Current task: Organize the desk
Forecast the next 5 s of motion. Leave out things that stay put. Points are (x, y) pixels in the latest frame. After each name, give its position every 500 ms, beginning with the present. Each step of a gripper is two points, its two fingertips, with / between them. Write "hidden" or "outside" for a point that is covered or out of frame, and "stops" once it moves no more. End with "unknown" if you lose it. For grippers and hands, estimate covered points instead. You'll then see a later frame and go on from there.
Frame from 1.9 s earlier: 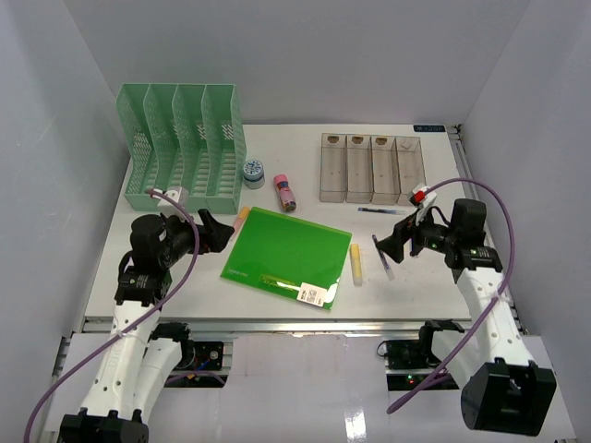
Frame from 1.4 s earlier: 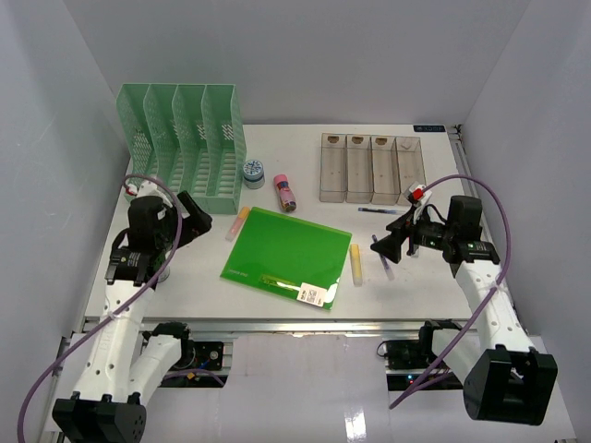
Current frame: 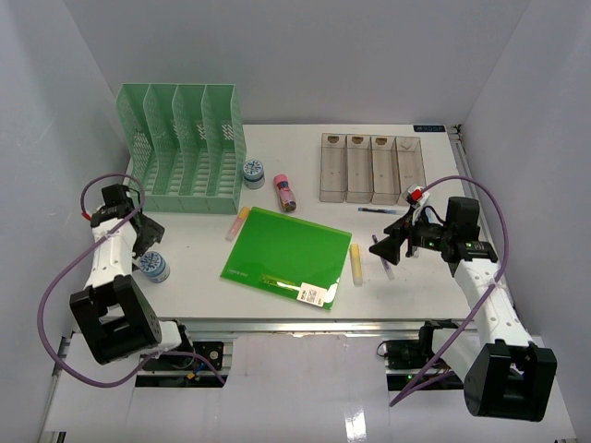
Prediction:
blue jar with patterned lid: (154, 267) (156, 266) (159, 266) (224, 246) (279, 236) (322, 239) (332, 229) (335, 227) (336, 227) (344, 228) (379, 186)
robot's left gripper: (136, 267)/(156, 243) (144, 276)/(163, 254) (155, 278)/(170, 260) (199, 241)/(213, 226) (285, 247)/(297, 241) (325, 248)/(335, 242) (335, 237)/(343, 229) (337, 236)/(344, 229) (335, 238)/(343, 230) (308, 207)/(325, 203) (254, 222)/(282, 223)
robot's right gripper: (369, 247)/(383, 230) (369, 248)/(383, 231) (369, 248)/(383, 229) (358, 263)/(365, 238) (345, 270)/(346, 237) (334, 250)/(338, 216) (332, 246)/(339, 212) (330, 246)/(337, 211) (331, 243)/(334, 216) (336, 246)/(339, 219) (370, 199)/(388, 183)

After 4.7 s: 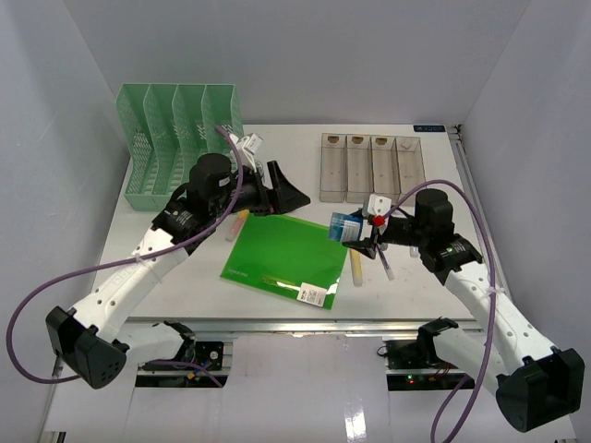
blue jar with patterned lid: (346, 228) (396, 164) hidden hidden (407, 159) stops
robot's left gripper: (288, 200)/(309, 200) (241, 230)/(270, 232) (227, 234)/(257, 238) (235, 241)/(262, 245) (241, 241)/(267, 243) (256, 223)/(283, 220) (252, 194)/(281, 193) (246, 181)/(273, 180) (241, 184)/(268, 182) (241, 174)/(266, 172) (247, 174)/(267, 172)
robot's right gripper: (342, 242)/(348, 216) (387, 179)/(409, 169) (405, 155)/(428, 154) (398, 152)/(419, 151) (398, 150)/(424, 150) (386, 173)/(406, 161) (370, 233)/(378, 212) (371, 235)/(379, 214) stops

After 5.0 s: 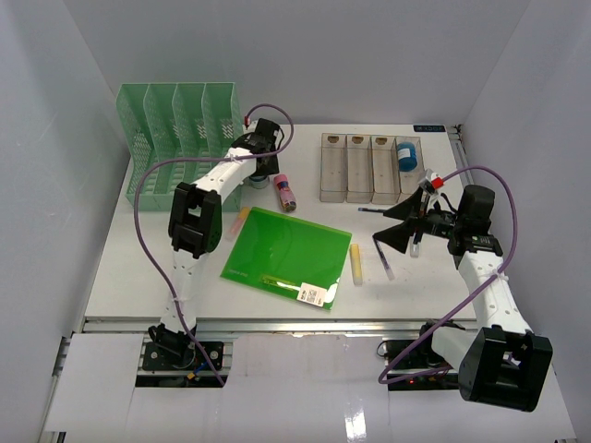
blue jar with patterned lid: (258, 174) (273, 181) (294, 203) (310, 213) (315, 212) (331, 208) (351, 203) (399, 180) hidden hidden (412, 178)
robot's left gripper: (247, 175)/(267, 173) (258, 171)/(279, 165) (287, 222)/(298, 214) (304, 219)/(311, 211) (310, 220)/(316, 211) (311, 216)/(317, 207) (286, 201)/(299, 189) (237, 223)/(260, 224) (230, 231)/(254, 235) stops
robot's right gripper: (374, 233)/(383, 213) (364, 249)/(369, 222) (339, 245)/(343, 213) (320, 225)/(334, 201) (313, 226)/(327, 207) (312, 226)/(323, 211) (336, 224)/(347, 207) (391, 189)/(414, 184) (408, 182)/(430, 182) (406, 177)/(427, 178) (399, 174)/(424, 174)

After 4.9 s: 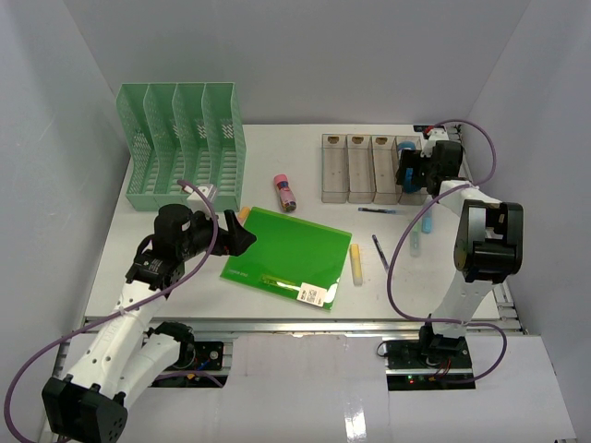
blue highlighter: (427, 216) (427, 216) (427, 216) (427, 216) (427, 216) (426, 216) (427, 218) (428, 219) (441, 223) (392, 179) (380, 174)
robot's left gripper: (231, 233)/(255, 237) (231, 233)/(255, 237) (229, 232)/(254, 236) (229, 231)/(254, 236) (231, 231)/(255, 236) (231, 231)/(255, 236) (230, 230)/(254, 236) (231, 231)/(254, 236) (233, 231)/(256, 237) (251, 252)/(270, 254) (291, 270)/(313, 270)
robot's right gripper: (398, 175)/(425, 176) (406, 168)/(433, 163) (412, 208)/(435, 208) (419, 217)/(436, 220) (426, 209)/(441, 212) (421, 211)/(433, 213) (423, 214)/(432, 215) (424, 217)/(431, 217) (439, 220)/(447, 220) (383, 170)/(389, 169) (374, 166)/(392, 165)

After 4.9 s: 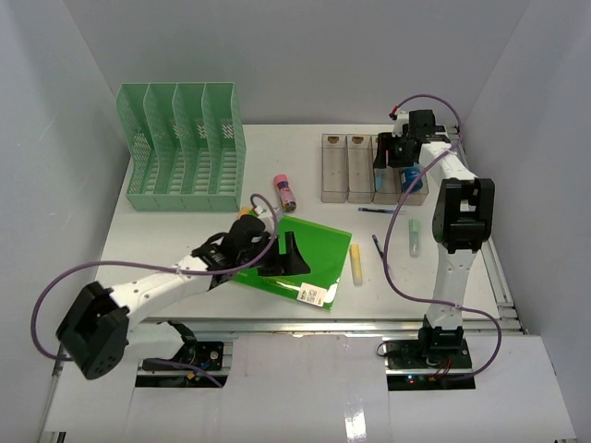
green highlighter: (415, 238) (415, 238) (415, 238) (415, 238) (415, 238) (415, 238) (415, 238) (396, 196) (390, 175) stops
yellow highlighter: (356, 264) (357, 264) (381, 259) (386, 258) stops
robot's left gripper: (288, 270)/(310, 270) (353, 255)/(366, 255) (346, 264)/(365, 266) (344, 265)/(367, 268) (320, 260)/(347, 263) (294, 271)/(321, 273) (295, 271)/(321, 273) (304, 274)/(330, 276) (312, 276)/(338, 277) (325, 275)/(351, 276) (359, 265)/(381, 262)
robot's right gripper: (375, 166)/(391, 165) (401, 202)/(418, 196) (398, 226)/(412, 218) (400, 237)/(412, 226) (411, 236)/(428, 230) (407, 242)/(423, 242) (412, 240)/(419, 240) (397, 214)/(404, 211) (377, 167)/(385, 167) (374, 195)/(392, 186) (403, 230)/(421, 222)

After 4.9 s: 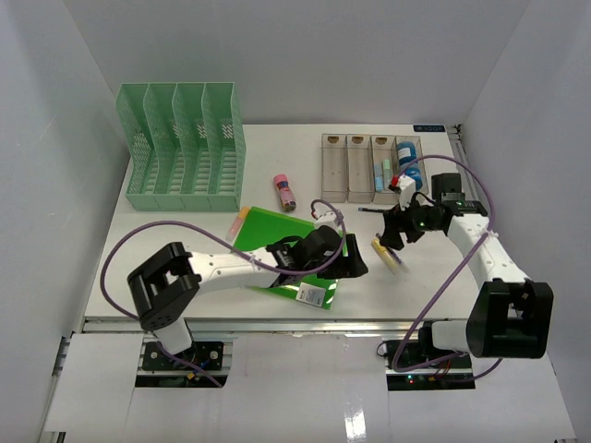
yellow highlighter: (386, 258) (386, 258) (386, 258) (386, 258) (386, 258) (388, 258) (381, 254) (372, 252) (364, 252) (361, 255) (360, 267)
robot's left gripper: (343, 270)/(367, 269) (369, 258)/(390, 255) (372, 254)/(388, 252) (370, 252)/(385, 250) (372, 252)/(390, 249) (374, 249)/(387, 246) (369, 242)/(380, 240) (362, 240)/(371, 238) (351, 239)/(366, 239) (355, 241)/(363, 242) (358, 255)/(366, 254)
robot's right gripper: (381, 241)/(396, 229) (407, 232)/(425, 227) (412, 229)/(429, 224) (412, 230)/(428, 225) (412, 229)/(428, 225) (413, 229)/(429, 224) (414, 229)/(429, 224) (414, 229)/(429, 225) (413, 230)/(429, 225) (408, 236)/(423, 228) (380, 255)/(391, 243)

